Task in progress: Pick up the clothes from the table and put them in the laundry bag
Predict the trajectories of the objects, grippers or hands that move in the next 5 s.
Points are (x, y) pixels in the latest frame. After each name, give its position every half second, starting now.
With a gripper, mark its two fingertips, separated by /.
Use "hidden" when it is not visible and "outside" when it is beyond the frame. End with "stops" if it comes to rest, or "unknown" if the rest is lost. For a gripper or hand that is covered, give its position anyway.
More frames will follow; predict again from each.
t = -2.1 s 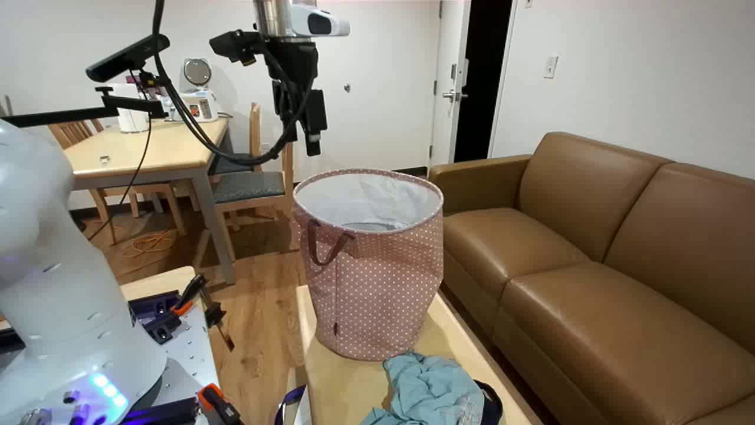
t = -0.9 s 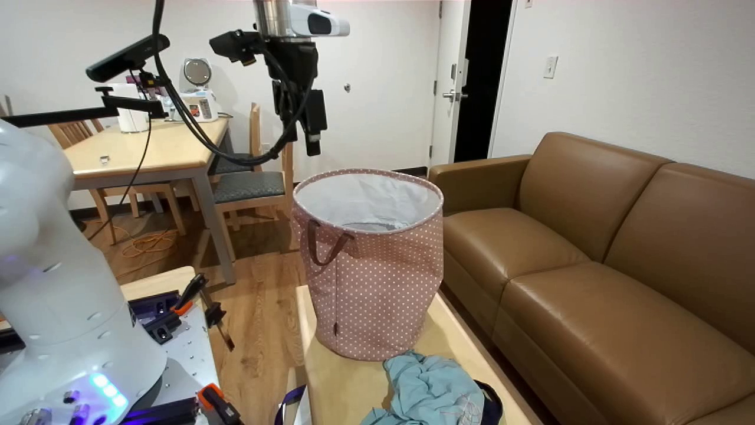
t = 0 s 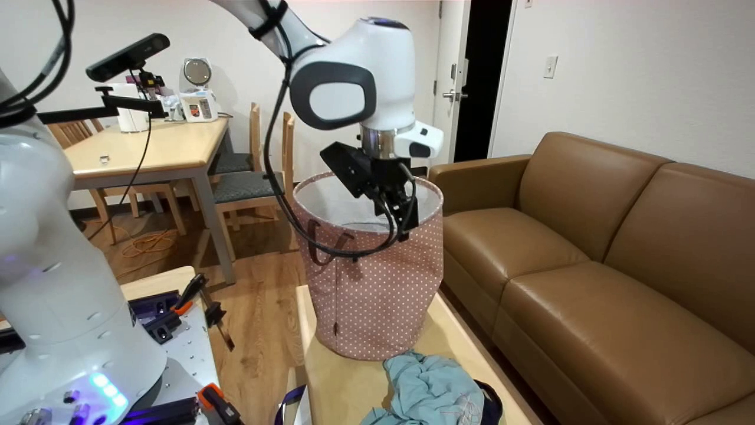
gripper: (401, 238)/(380, 215) (408, 286)/(393, 261) (412, 297)/(400, 269) (405, 340)/(398, 307) (413, 364)/(406, 334) (418, 379)/(413, 346) outside/(427, 389) outside/(439, 393) outside/(434, 401) (436, 422)/(434, 409) (438, 422)/(437, 414)

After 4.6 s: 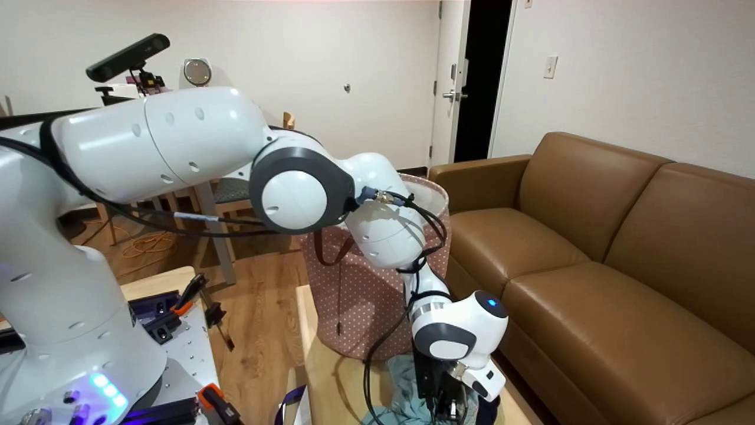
light teal shirt: (425, 401) (438, 404) (459, 401) (488, 393) (518, 365) (523, 349) (520, 287) (515, 242) (482, 228) (418, 180) (369, 120)
navy blue garment: (470, 411) (483, 416) hidden hidden hidden (534, 413) (513, 365) (495, 332) (469, 319) (414, 276) (373, 225)
gripper: (435, 420)/(434, 411) (442, 422)/(441, 414) (471, 392)/(469, 385) (476, 383)/(474, 375) (528, 323)/(523, 316) (523, 314)/(518, 308) (517, 257)/(511, 253) (511, 188)/(505, 187) (490, 197)/(484, 195) (420, 133)/(414, 134) (359, 47)/(353, 51)

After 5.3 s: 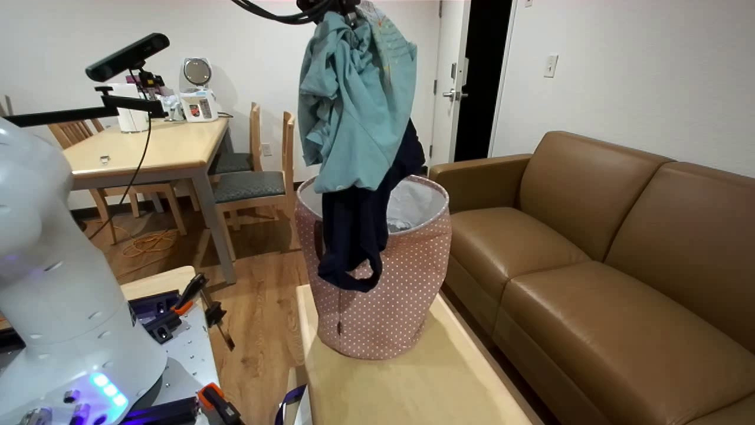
light teal shirt: (356, 96) (356, 79) (352, 35) (360, 85) (358, 156) (349, 179) (351, 183) (351, 186) (344, 187) (338, 188) (334, 189)
navy blue garment: (366, 202) (369, 193) (361, 126) (367, 165) (377, 215) (378, 226) (377, 231) (375, 233) (373, 231) (370, 229) (368, 228)
gripper: (356, 45)/(350, 49) (357, 28)/(350, 33) outside (363, 43)/(358, 46) (357, 124)/(352, 125) (346, 141)/(341, 142) (343, 153)/(338, 153) (347, 156)/(342, 155) (329, 160)/(325, 159) (329, 160)/(325, 159) (310, 165)/(306, 163)

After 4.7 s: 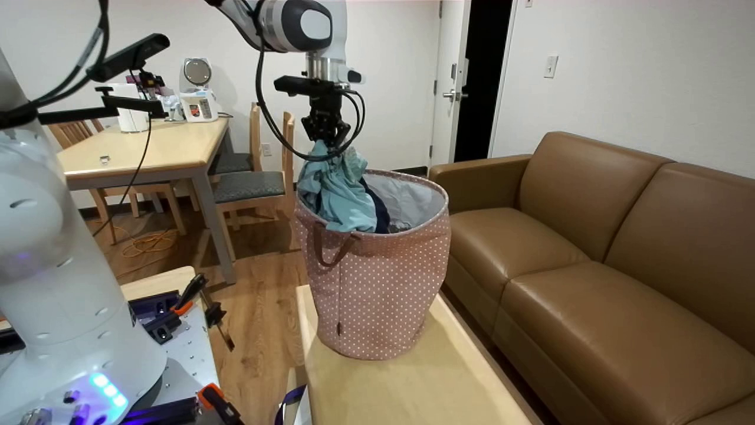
light teal shirt: (336, 189) (332, 189) (328, 189) (339, 189) (349, 192) (344, 199) (340, 209) (352, 232) (355, 240) stops
navy blue garment: (369, 228) (367, 227) (364, 227) (369, 230) (375, 234) (374, 236) (374, 238) (379, 245) stops
gripper: (328, 161)/(323, 160) (306, 164)/(301, 162) (313, 161)/(308, 159) (333, 158)/(328, 157) (347, 162)/(343, 161) (344, 163)/(340, 162) (334, 197)/(330, 196) (356, 245)/(352, 244) (356, 256)/(348, 254) (360, 256)/(338, 252) (367, 252)/(338, 247)

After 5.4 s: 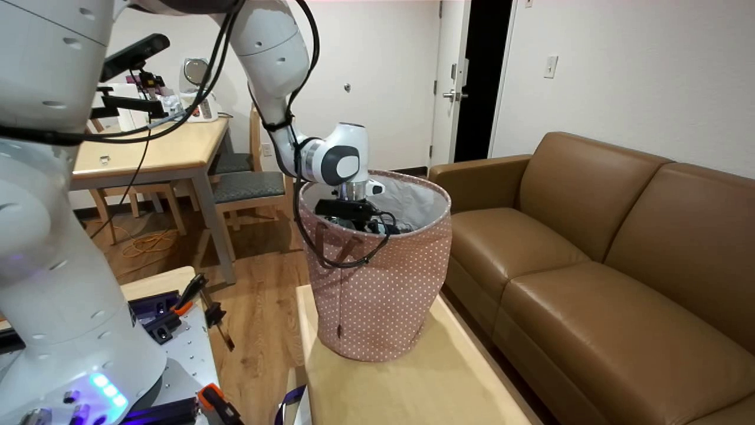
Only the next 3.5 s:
gripper: (365, 255)/(336, 250) (366, 254)/(336, 250) (369, 253)/(339, 250) (381, 248)/(352, 250) (370, 188)/(340, 195) (345, 143)/(314, 153) (331, 155)/(303, 157) (322, 154)/(302, 149)

